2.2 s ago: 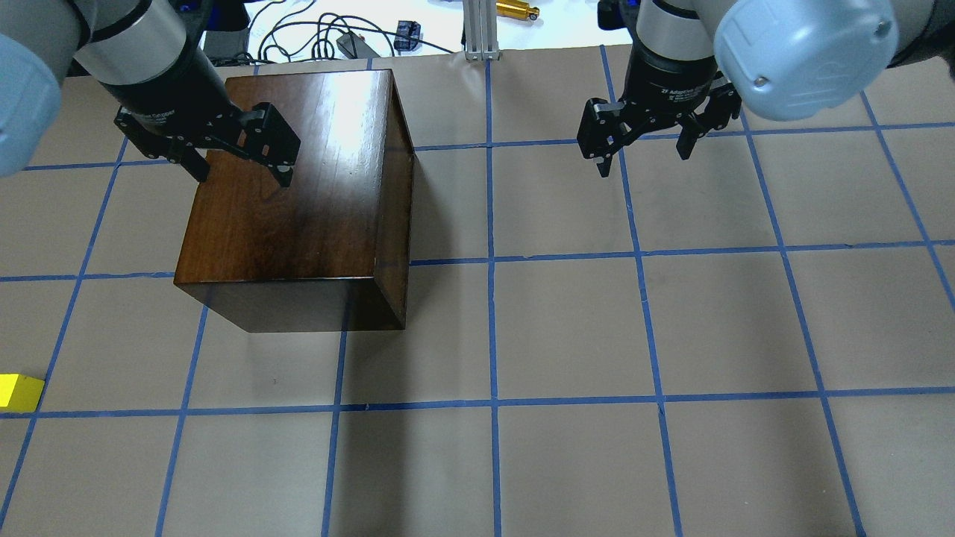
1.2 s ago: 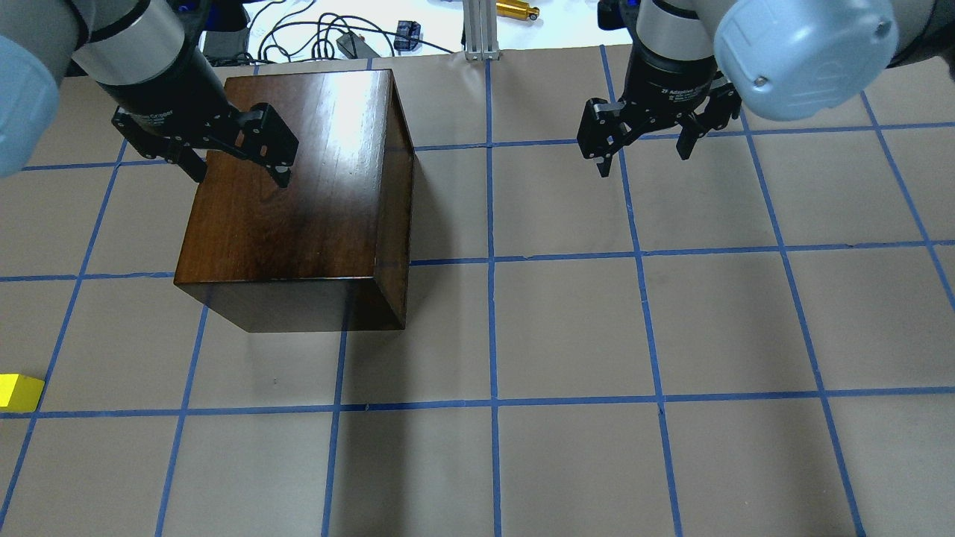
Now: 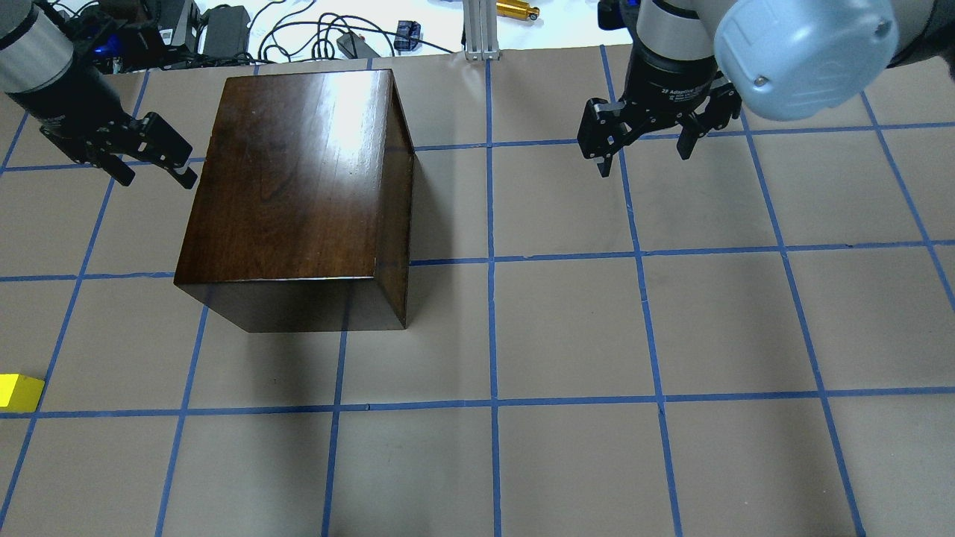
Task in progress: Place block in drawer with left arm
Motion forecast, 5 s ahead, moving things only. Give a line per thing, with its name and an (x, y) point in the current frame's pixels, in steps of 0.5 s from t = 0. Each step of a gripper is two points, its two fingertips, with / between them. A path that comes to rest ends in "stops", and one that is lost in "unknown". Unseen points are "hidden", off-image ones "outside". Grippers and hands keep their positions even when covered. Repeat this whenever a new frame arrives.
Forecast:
wooden drawer: hidden hidden hidden hidden hidden hidden hidden hidden hidden (266, 197) (241, 199)
left gripper: (127, 182)/(191, 185) (107, 186)/(160, 186) (83, 197)/(134, 191) (62, 208)/(113, 197) (101, 213)/(143, 198) (136, 216)/(172, 198) (163, 214)/(195, 195) (176, 215)/(203, 196) (187, 217)/(212, 198) (180, 218)/(204, 198) (145, 225)/(168, 204)

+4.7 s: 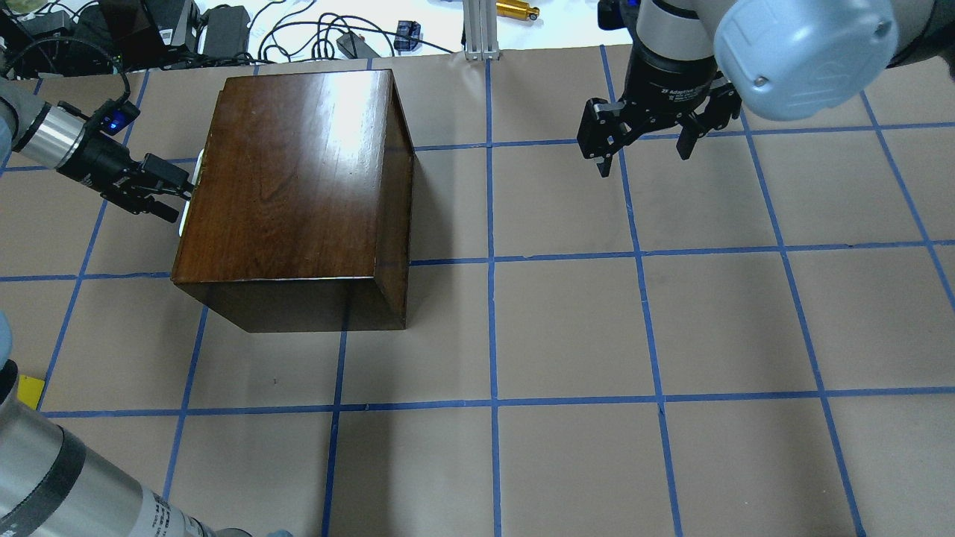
wooden drawer: (266, 197) (229, 200) (208, 201) stops
left gripper: (176, 218)/(200, 198) (129, 229)/(152, 207) (100, 235)/(122, 213) (88, 241)/(117, 221) (51, 238)/(89, 221) (11, 259)/(27, 244) (0, 236)/(34, 222) (37, 204)/(116, 185) (155, 188)/(239, 169) (194, 177)/(278, 163) (195, 171)/(279, 159)

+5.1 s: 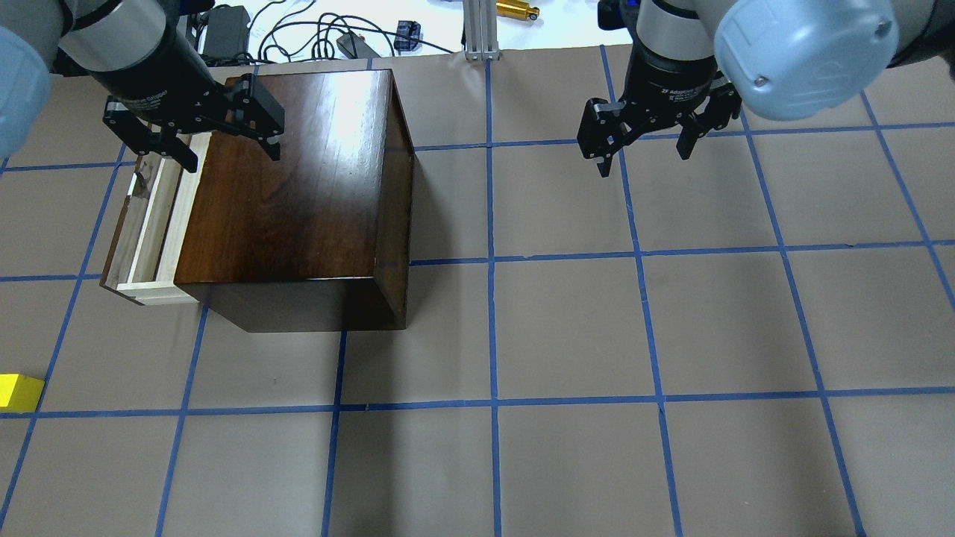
left gripper: (193, 170)/(276, 158) (83, 205)/(145, 192) (0, 231)/(45, 218) outside outside outside outside outside (16, 362)/(0, 415) (22, 368)/(3, 420) (22, 372)/(5, 420)

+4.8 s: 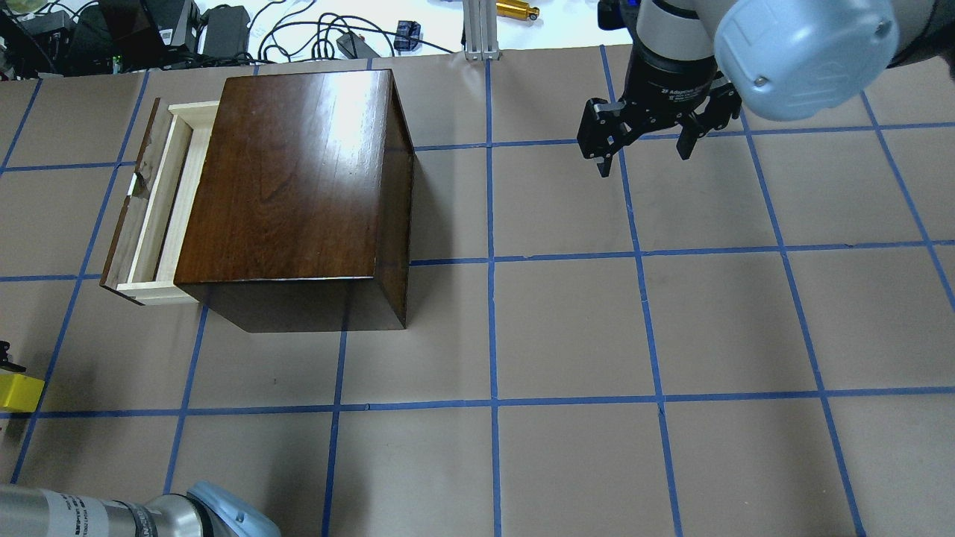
yellow block: (19, 392) (17, 396) (1, 377) hidden hidden (59, 184) (123, 190) (173, 195) (179, 203) stops
left gripper: (25, 370)/(6, 422) (16, 375)/(3, 417) outside outside outside (53, 155)/(53, 206) (120, 164)/(118, 210) (171, 171)/(170, 215) (183, 174)/(175, 219) (177, 154)/(166, 212) (163, 171)/(171, 229)

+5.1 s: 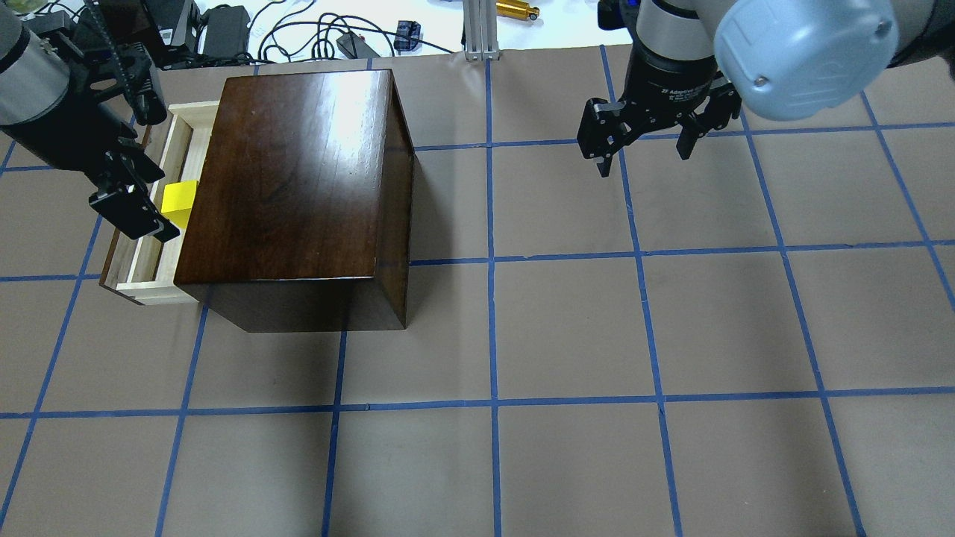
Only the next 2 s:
left gripper: (160, 176)/(173, 234) (196, 191)/(240, 229) (223, 202)/(296, 220) (219, 203)/(299, 210) (215, 204)/(303, 201)

